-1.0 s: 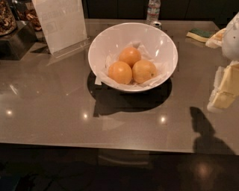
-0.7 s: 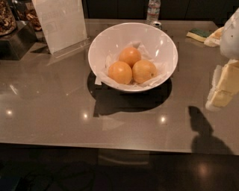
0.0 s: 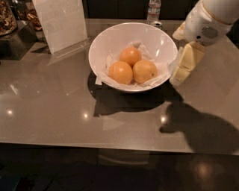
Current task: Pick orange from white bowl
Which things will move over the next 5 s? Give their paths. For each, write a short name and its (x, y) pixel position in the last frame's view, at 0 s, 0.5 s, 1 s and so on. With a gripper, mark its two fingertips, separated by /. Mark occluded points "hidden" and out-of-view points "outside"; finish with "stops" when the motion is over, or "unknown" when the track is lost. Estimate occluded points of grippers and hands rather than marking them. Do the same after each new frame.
yellowish orange: (145, 72) (145, 72) (144, 72) (144, 72) (144, 72) (144, 72) (144, 71) (144, 71) (144, 71) (148, 64) (154, 56)
deep-colored orange: (130, 57) (130, 57) (130, 57) (130, 57) (130, 57) (130, 57) (130, 57) (129, 58) (129, 58) (131, 61) (133, 62)
robot gripper: (174, 82)/(174, 36) (159, 74)/(161, 35) (153, 75)/(160, 38) (150, 76)/(155, 44) (146, 77)/(151, 50) (143, 79)/(147, 54) (138, 83)/(144, 58) (137, 84)/(143, 60) (137, 82)/(144, 60) (142, 75)/(147, 52) (148, 67)/(151, 43)

